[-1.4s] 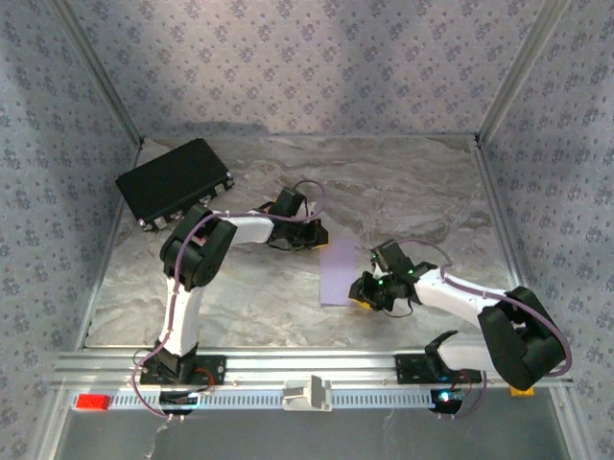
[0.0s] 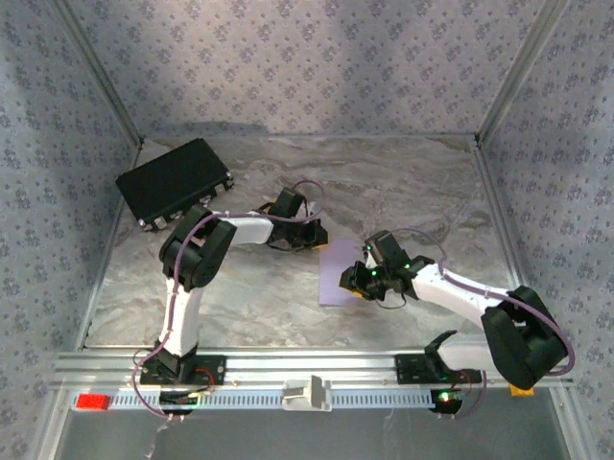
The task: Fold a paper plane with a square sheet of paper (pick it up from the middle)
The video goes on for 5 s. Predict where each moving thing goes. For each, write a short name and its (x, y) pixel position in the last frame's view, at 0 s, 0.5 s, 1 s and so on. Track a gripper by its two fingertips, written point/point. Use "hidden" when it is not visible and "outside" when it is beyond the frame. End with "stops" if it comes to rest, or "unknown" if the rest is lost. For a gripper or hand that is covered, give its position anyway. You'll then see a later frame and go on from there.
robot's right gripper: (341, 285)/(349, 290) (346, 297)/(355, 302) (346, 297)/(356, 302) (348, 296)/(359, 301) (349, 299)/(359, 303) (345, 292)/(354, 296) (345, 289)/(354, 293) (346, 290)/(356, 295) (341, 286)/(351, 291) (347, 293)/(356, 299) (344, 283)/(352, 290)

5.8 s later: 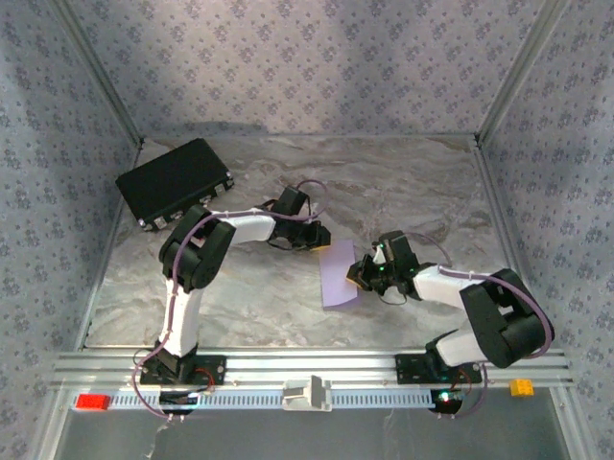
robot's left gripper: (326, 246)/(330, 245) (321, 236)/(330, 235) (329, 269)/(340, 276) (343, 282)/(358, 301) (342, 281)/(354, 298) (346, 288)/(347, 290) (339, 273)/(339, 274) stops
robot's right gripper: (347, 276)/(348, 277) (344, 265)/(346, 267) (347, 263)/(349, 265) (346, 263)/(348, 265) (346, 263)/(348, 265) (346, 263)/(348, 266) (358, 260)/(362, 265) (345, 280)/(346, 280) (343, 272)/(344, 273) (345, 273)/(345, 274) (352, 282)/(353, 283)

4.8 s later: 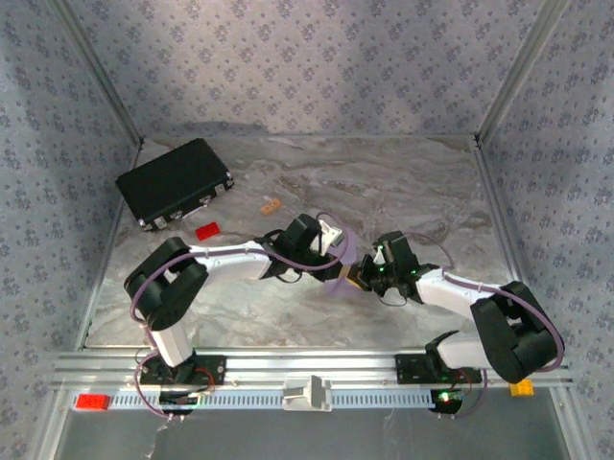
robot's left gripper: (342, 271)/(342, 271) (341, 275)/(341, 275) (342, 274)/(342, 274) (337, 272)/(337, 272) (332, 271)/(332, 271) stops
robot's right gripper: (347, 276)/(348, 277) (361, 285)/(361, 286) (354, 277)/(355, 278) (352, 282)/(352, 283) stops

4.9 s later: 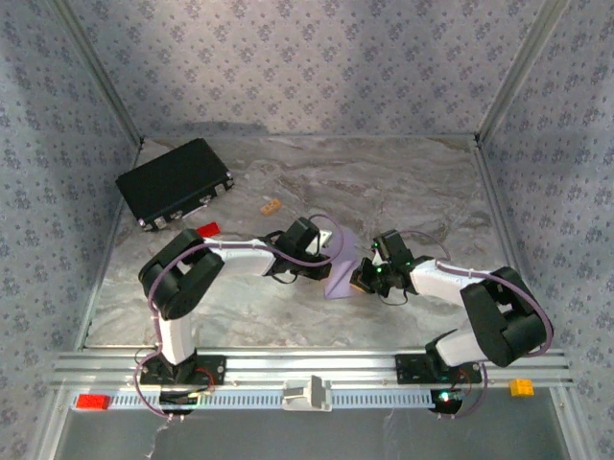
robot's right gripper: (352, 282)/(353, 283) (352, 283)/(352, 283) (352, 282)/(352, 283) (352, 282)/(352, 283) (352, 282)/(352, 283) (352, 283)/(352, 283) (352, 283)/(352, 283) (351, 274)/(352, 274) (339, 265)/(339, 265) (336, 264)/(336, 264) (340, 270)/(341, 271)

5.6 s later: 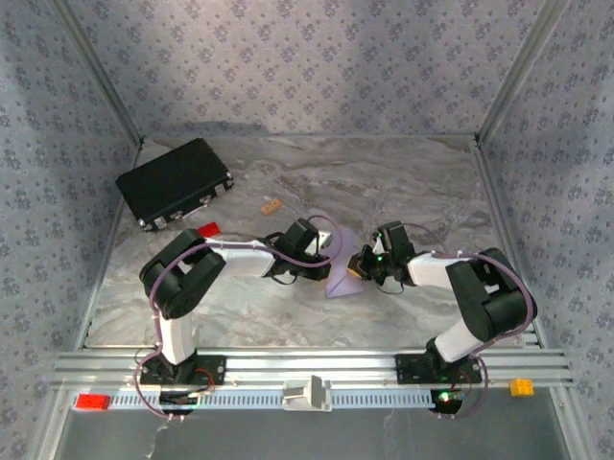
robot's left gripper: (328, 271)/(328, 271) (327, 271)/(327, 271) (327, 271)/(327, 271) (327, 271)/(327, 271) (327, 271)/(327, 271) (325, 261)/(328, 262) (340, 279)/(340, 279) (340, 284)/(340, 284) (337, 287)/(337, 287) (334, 291)/(334, 291) (329, 296)/(329, 296)

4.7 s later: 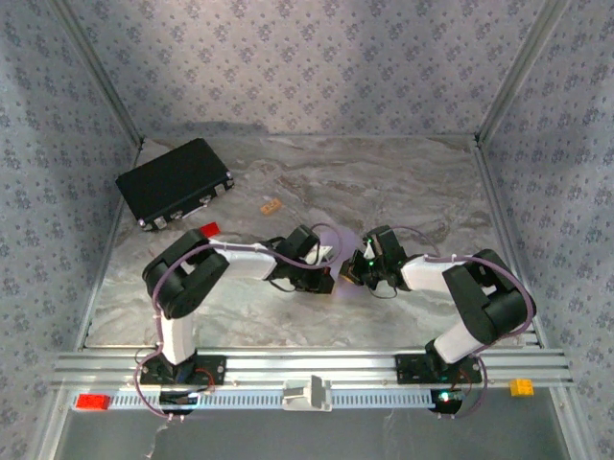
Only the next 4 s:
robot's left gripper: (333, 292)/(333, 292) (328, 299)/(328, 299) (338, 282)/(338, 282) (335, 286)/(335, 286) (334, 286)/(334, 286) (334, 286)/(334, 286) (334, 286)/(334, 286) (340, 278)/(340, 278) (340, 282)/(341, 282)
robot's right gripper: (341, 273)/(341, 273) (341, 273)/(341, 273) (341, 273)/(341, 273) (346, 270)/(346, 271) (342, 272)/(342, 272) (363, 259)/(364, 259) (343, 265)/(344, 265) (347, 268)/(347, 269) (347, 268)/(347, 268)

